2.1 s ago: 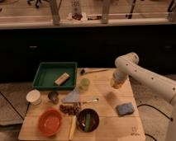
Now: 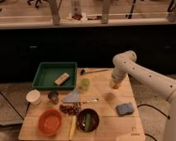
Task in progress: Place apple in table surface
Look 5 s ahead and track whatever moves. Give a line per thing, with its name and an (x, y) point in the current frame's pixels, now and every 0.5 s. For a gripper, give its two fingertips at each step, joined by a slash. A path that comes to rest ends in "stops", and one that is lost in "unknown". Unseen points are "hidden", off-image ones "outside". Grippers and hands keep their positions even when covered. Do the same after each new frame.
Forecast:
reddish apple: (115, 84) (114, 86) (114, 89) (111, 92) (109, 94) (106, 96) (106, 96) stops
robot's right gripper: (115, 87)/(114, 88) (115, 88)/(114, 89) (114, 92)/(113, 92) (111, 95)/(110, 95) (107, 97)/(106, 98) (106, 98)/(104, 99) (110, 97)/(99, 100) (113, 97)/(97, 100) stops

